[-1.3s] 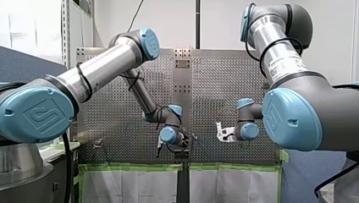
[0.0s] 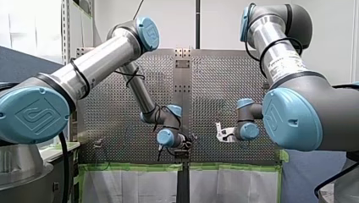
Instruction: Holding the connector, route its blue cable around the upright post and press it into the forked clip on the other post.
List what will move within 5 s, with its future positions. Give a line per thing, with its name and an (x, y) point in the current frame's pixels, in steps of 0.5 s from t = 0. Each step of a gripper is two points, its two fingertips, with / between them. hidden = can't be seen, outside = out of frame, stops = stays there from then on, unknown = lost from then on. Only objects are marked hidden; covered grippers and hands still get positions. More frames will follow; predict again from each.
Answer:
left gripper: (194, 137)/(191, 140) (193, 137)/(190, 140) (193, 137)/(190, 140) (191, 136)/(189, 139) (188, 135)/(185, 138) (184, 133)/(182, 136) (178, 125)/(176, 128) (172, 119)/(170, 121) (167, 114)/(164, 117) (159, 112)/(157, 115) (152, 113)/(150, 116)

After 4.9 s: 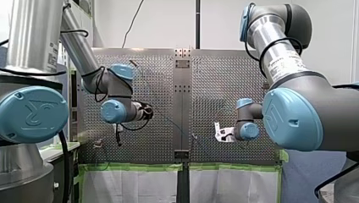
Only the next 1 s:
left gripper: (153, 111)/(151, 114) (149, 121)/(146, 124) (151, 126)/(149, 130)
right gripper: (233, 131)/(233, 135) (233, 131)/(233, 135) (234, 120)/(234, 124)

